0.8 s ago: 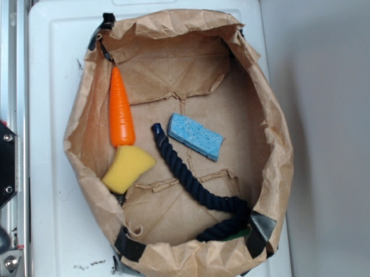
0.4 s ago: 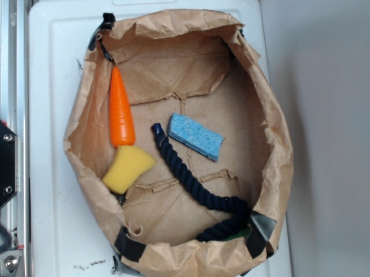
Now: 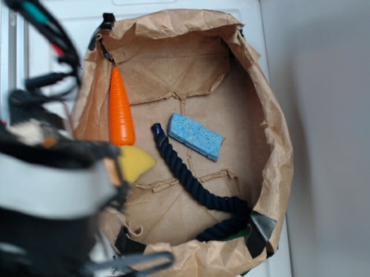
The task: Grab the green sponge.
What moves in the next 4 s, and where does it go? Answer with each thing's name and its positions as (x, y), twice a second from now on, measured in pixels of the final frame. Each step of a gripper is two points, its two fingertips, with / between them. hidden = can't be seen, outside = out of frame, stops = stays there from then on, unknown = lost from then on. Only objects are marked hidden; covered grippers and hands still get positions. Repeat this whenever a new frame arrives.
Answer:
orange toy carrot: (121, 110) (121, 110) (121, 110) hidden hidden hidden hidden hidden (90, 111)
black robot gripper: (114, 167)/(107, 237) (135, 149)/(130, 222) (155, 131)/(153, 208) (173, 117)/(177, 191) (171, 111)/(183, 179) (151, 117)/(168, 181) (142, 124)/(159, 186) (132, 131)/(150, 190) (126, 136)/(145, 193)

